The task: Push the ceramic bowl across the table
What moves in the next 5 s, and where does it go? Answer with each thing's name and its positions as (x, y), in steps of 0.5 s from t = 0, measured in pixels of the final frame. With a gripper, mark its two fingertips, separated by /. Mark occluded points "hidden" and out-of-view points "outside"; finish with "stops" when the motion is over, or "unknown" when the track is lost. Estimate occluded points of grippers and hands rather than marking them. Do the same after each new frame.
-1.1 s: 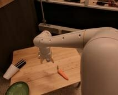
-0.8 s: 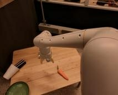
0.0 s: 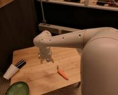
robot's right gripper: (41, 63)/(53, 61) (41, 63)/(53, 61) (41, 63)/(53, 61) (41, 63)/(53, 61) (41, 63)/(53, 61) (41, 63)/(52, 61) (34, 65)/(42, 62) (26, 72)/(29, 70) (25, 73)/(28, 70) (24, 82)/(27, 79) (19, 91)/(22, 88)

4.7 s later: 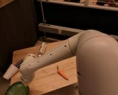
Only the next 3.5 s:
green ceramic bowl: (17, 93) (17, 93) (18, 92) (21, 90) (23, 89) (25, 87) (27, 85) (31, 82)
robot's right gripper: (24, 85)/(27, 83) (16, 91)/(19, 89) (17, 94)/(20, 91) (24, 91)/(26, 88) (28, 86)/(30, 84) (28, 86)/(30, 83) (31, 83)/(33, 81) (32, 82)/(34, 80)

